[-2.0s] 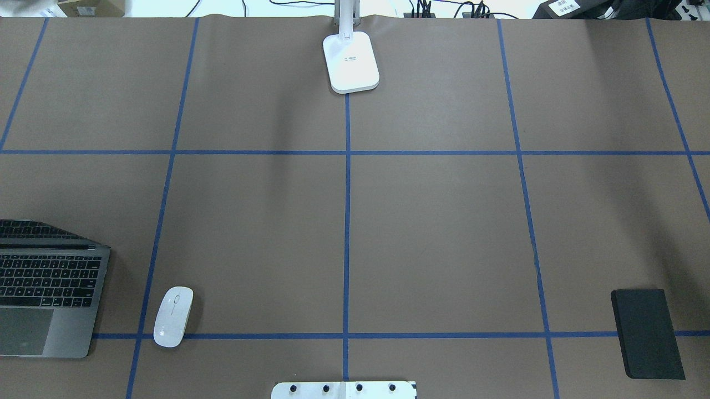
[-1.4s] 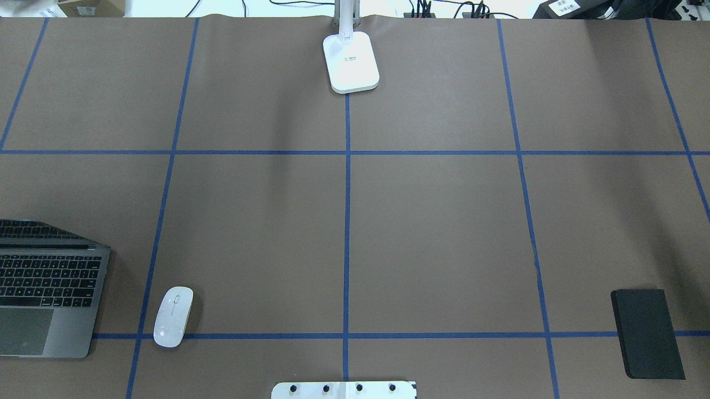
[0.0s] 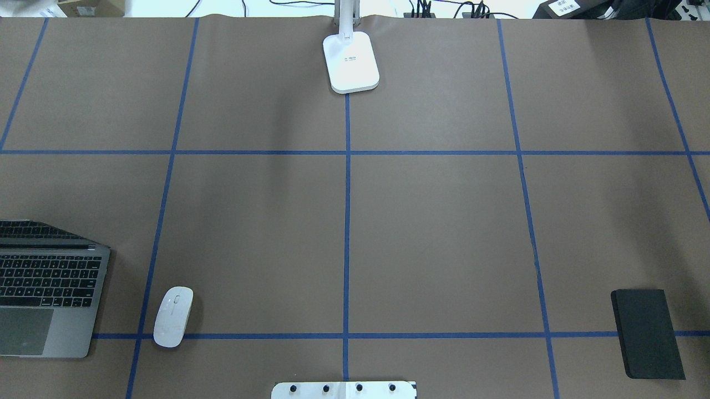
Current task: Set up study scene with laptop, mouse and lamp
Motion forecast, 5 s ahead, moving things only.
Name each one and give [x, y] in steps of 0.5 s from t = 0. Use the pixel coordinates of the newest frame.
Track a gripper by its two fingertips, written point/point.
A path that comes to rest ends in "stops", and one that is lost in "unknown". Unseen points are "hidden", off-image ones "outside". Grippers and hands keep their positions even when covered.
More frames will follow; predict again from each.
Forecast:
grey open laptop: [44, 289] [44, 289] [44, 289] [44, 289] [44, 289] [45, 293] [48, 297] [58, 298] [76, 281] [105, 245] [137, 211]
robot's left gripper: outside outside outside outside outside outside outside outside [13, 202]/[15, 200] [44, 165]/[46, 162] [74, 133]/[76, 130]

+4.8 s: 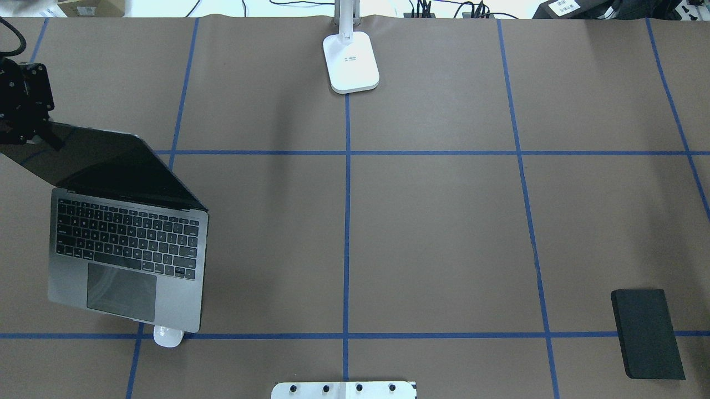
grey open laptop: [122, 226] [157, 191] [203, 164] [249, 139] [283, 121] [292, 121] [295, 132] [298, 143] [300, 153] [305, 146] [311, 138]
robot's left gripper: [60, 147]/[63, 144] [100, 113]/[102, 111] [164, 98]/[165, 95] [217, 77]/[218, 74] [248, 57]/[248, 54] [266, 58]/[266, 55] [281, 73]/[282, 71] [280, 84]/[281, 81] [286, 97]/[286, 94] [290, 92]/[290, 90] [297, 83]/[297, 81]

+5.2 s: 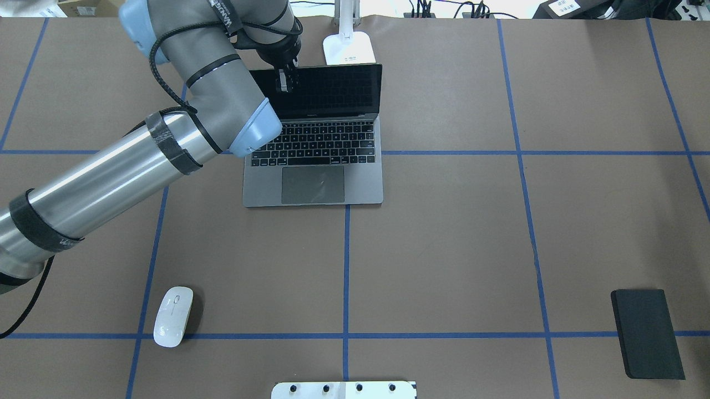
robot's left gripper: [298, 82]/[299, 80] [301, 86]/[301, 84] [304, 85]/[304, 83] [302, 85]/[303, 83] [300, 90]/[301, 75] [291, 87]/[296, 50] [245, 99]/[262, 53] [162, 134]/[203, 98] [79, 148]/[132, 133] [19, 144]/[74, 141] [9, 145]/[63, 147]

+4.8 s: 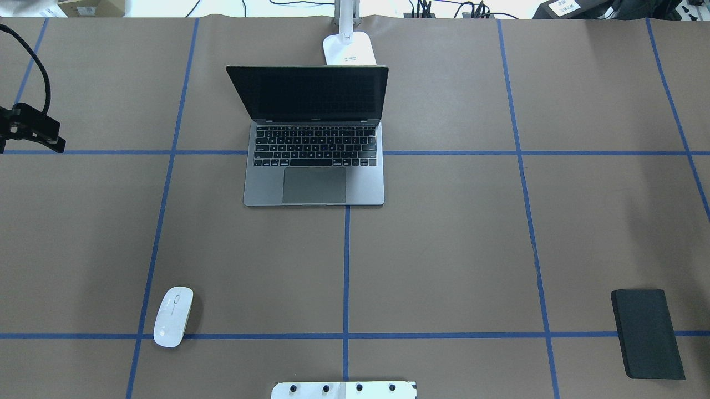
black mouse pad: [648, 334] [648, 334] [648, 334] [648, 334] [648, 334] [648, 334] [648, 334] [644, 335] [635, 335] [620, 329] [591, 302]
robot's left gripper: [11, 144]/[66, 145] [6, 147]/[60, 150] [4, 145]/[57, 150] outside/[53, 152] outside/[51, 153] outside/[47, 155] outside/[45, 156] outside/[45, 155] outside/[45, 155] outside/[45, 154] outside/[27, 147]
robot's right gripper: outside [704, 281]/outside [690, 297]/outside [680, 304]/outside [665, 310]/[697, 310] [650, 307]/[681, 309] [641, 305]/[671, 307] [639, 306]/[664, 307] [645, 310]/[648, 310] [634, 301]/[635, 301] [605, 273]/[605, 273]

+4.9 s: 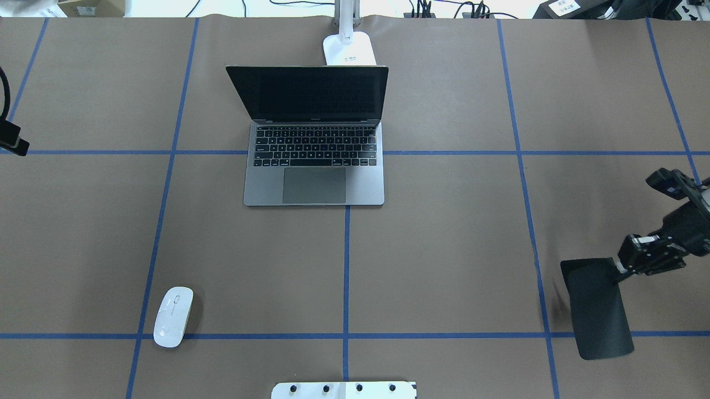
black mouse pad: [597, 308] [560, 270] [529, 240] [509, 223] [489, 205] [475, 200] [462, 194] [441, 194] [442, 202] stops
robot's left gripper: outside/[30, 147] outside/[17, 144] outside/[0, 140] outside outside outside outside outside outside outside outside/[5, 143]
robot's right gripper: [611, 278]/[611, 279] [569, 236]/[570, 236] [541, 209]/[541, 209] [528, 195]/[528, 195] [505, 166]/[505, 166] [490, 164]/[491, 164] [475, 156]/[476, 156] [468, 146]/[475, 148] [451, 137]/[496, 145] [466, 142]/[516, 151] [508, 166]/[559, 173]

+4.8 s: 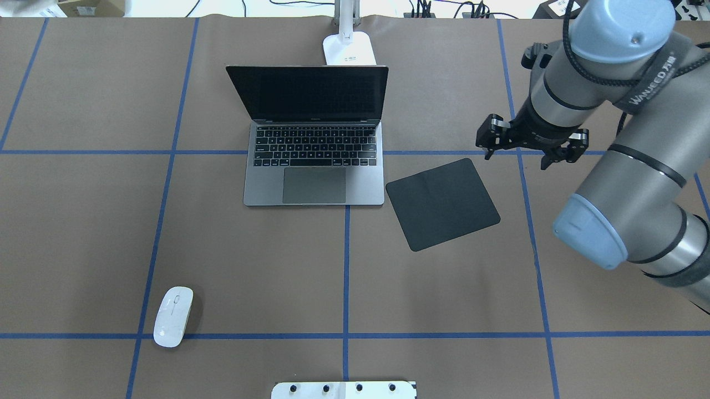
robot's left gripper: outside outside/[32, 156] [40, 186]/[94, 185] [100, 231]/[149, 233] [132, 262]/[177, 270] [147, 278]/[189, 289] [149, 287]/[190, 297] [151, 293]/[193, 303] [155, 303]/[197, 313] [158, 306]/[193, 315] [166, 308]/[193, 315]
robot's right gripper: [489, 155]/[540, 163] [537, 184]/[590, 189] [602, 212]/[657, 211] [655, 227]/[709, 215] [674, 230]/outside [679, 234]/outside stops

